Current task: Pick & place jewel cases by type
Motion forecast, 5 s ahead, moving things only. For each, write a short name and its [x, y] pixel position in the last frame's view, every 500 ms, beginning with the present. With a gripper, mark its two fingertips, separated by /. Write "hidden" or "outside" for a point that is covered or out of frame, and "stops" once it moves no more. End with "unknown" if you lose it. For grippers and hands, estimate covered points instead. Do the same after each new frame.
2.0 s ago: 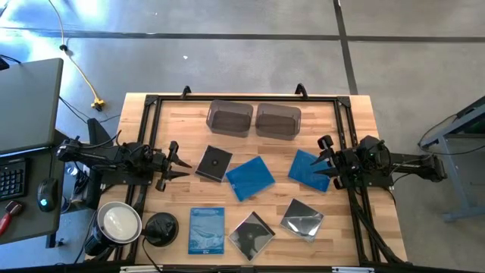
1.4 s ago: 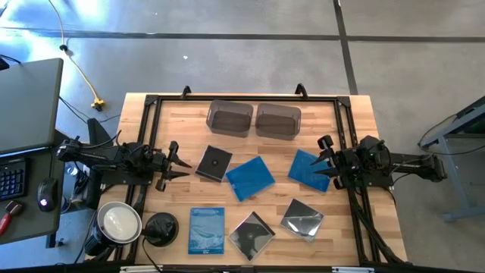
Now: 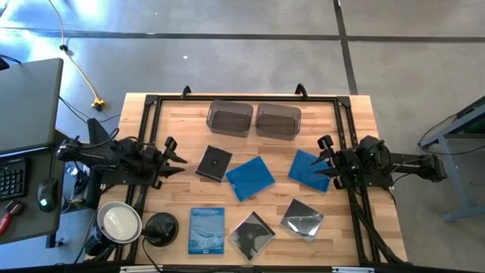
robot's left gripper: [188, 163]/[186, 170] [190, 155]/[189, 161] [186, 148]/[186, 154] [188, 143]/[189, 149] [189, 138]/[190, 144] [192, 144]/[193, 149] [193, 145]/[195, 150] [193, 143]/[194, 148] [194, 147]/[196, 153] [194, 146]/[196, 151] [198, 141]/[199, 147]
robot's right gripper: [314, 173]/[311, 166] [314, 173]/[311, 166] [314, 173]/[311, 166] [314, 173]/[311, 166] [314, 173]/[311, 166] [314, 173]/[311, 166] [314, 173]/[311, 166] [314, 173]/[311, 166] [314, 173]/[311, 166] [316, 169]/[313, 163] [318, 148]/[318, 140]

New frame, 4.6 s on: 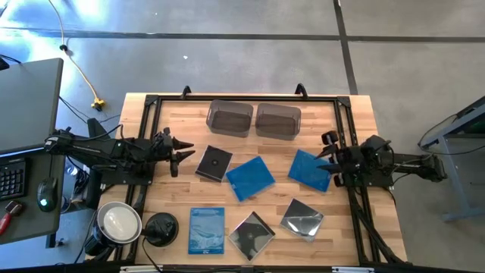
robot's left gripper: [194, 145]/[196, 151] [200, 140]/[201, 146] [201, 131]/[205, 136] [194, 137]/[198, 140] [195, 144]/[199, 147] [200, 154]/[203, 156] [204, 156]/[207, 157] stops
robot's right gripper: [317, 166]/[315, 159] [318, 146]/[319, 139] [268, 148]/[268, 141] [237, 164]/[236, 158] [232, 168]/[231, 162] [232, 164]/[230, 158] [233, 162]/[231, 156] [234, 168]/[231, 163] [231, 180]/[228, 176] [227, 179]/[224, 174] [227, 179]/[224, 175]

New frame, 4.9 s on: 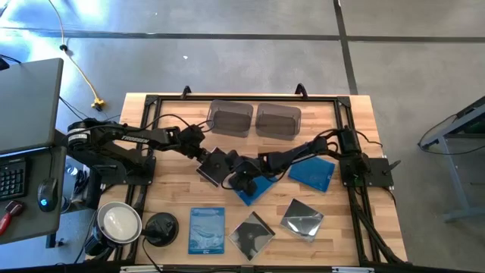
black CD jewel case: [216, 167] [216, 167] [217, 168] [219, 169] [221, 167] [225, 163] [227, 160] [229, 163] [233, 168] stops
robot's left gripper: [205, 155]/[208, 157] [205, 156]/[209, 158] [210, 159]/[213, 161] [216, 158]/[219, 160] [213, 158]/[215, 161] [218, 154]/[221, 156] [218, 151]/[221, 154] [219, 155]/[222, 158] [222, 158]/[224, 161] [217, 159]/[219, 162] [212, 167]/[214, 172]
robot's right gripper: [227, 180]/[224, 175] [226, 179]/[223, 173] [226, 178]/[222, 171] [228, 179]/[224, 173] [230, 174]/[226, 167] [234, 170]/[231, 164] [236, 167]/[233, 160] [241, 158]/[240, 151] [244, 156]/[244, 149] [244, 155]/[245, 147] [243, 172]/[242, 164]

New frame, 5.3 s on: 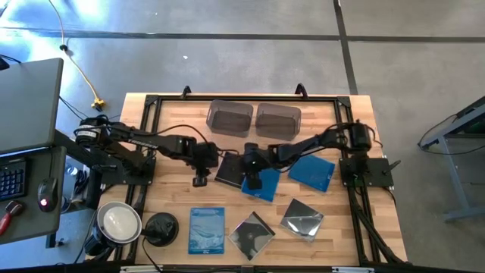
black CD jewel case: [233, 170] [230, 168] [230, 168] [230, 168] [230, 168] [231, 168] [232, 163] [233, 153] [232, 131] [231, 110] [232, 110]
blue Blu-ray case: [261, 180] [262, 180] [263, 180] [271, 184] stops
robot's left gripper: [210, 167]/[210, 173] [208, 164]/[207, 170] [209, 164]/[208, 169] [209, 164]/[208, 170] [213, 164]/[212, 169] [217, 167]/[216, 172] [219, 162]/[219, 168] [217, 151]/[217, 157] [217, 129]/[217, 135] [215, 107]/[216, 113] [221, 108]/[222, 113]
robot's right gripper: [239, 174]/[239, 166] [234, 161]/[235, 154] [246, 168]/[246, 160] [261, 175]/[261, 167] [250, 169]/[251, 161] [246, 170]/[247, 163] [246, 163]/[247, 155] [245, 152]/[246, 144] [244, 131]/[246, 123] [240, 106]/[243, 98] [237, 118]/[238, 110]

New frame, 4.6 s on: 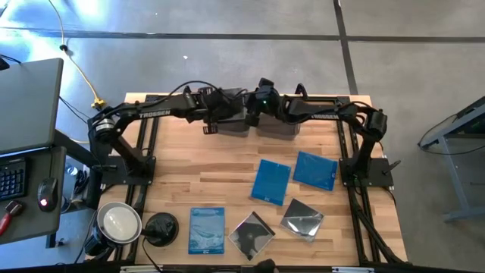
black CD jewel case: [231, 106] [232, 111] [233, 116] stops
black CD jewel case: [252, 236] [252, 236] [252, 236] [252, 236] [252, 236] [252, 236] [251, 235] [250, 234] [250, 233] [250, 221] [246, 213]
robot's left gripper: [215, 107]/[216, 113] [223, 106]/[223, 112] [220, 106]/[220, 111] [224, 159]/[223, 165] [234, 198]/[234, 204] [239, 209]/[240, 214] [241, 212]/[243, 216] [240, 218]/[242, 222] [243, 222]/[244, 226] [246, 207]/[247, 212] [239, 199]/[240, 204]
robot's right gripper: [240, 106]/[243, 98] [237, 117]/[239, 109] [241, 114]/[243, 105] [256, 165]/[255, 157] [256, 238]/[253, 229] [264, 257]/[259, 249] [265, 247]/[261, 240] [261, 242]/[256, 236] [257, 237]/[253, 231] [253, 227]/[250, 221] [254, 215]/[250, 209]

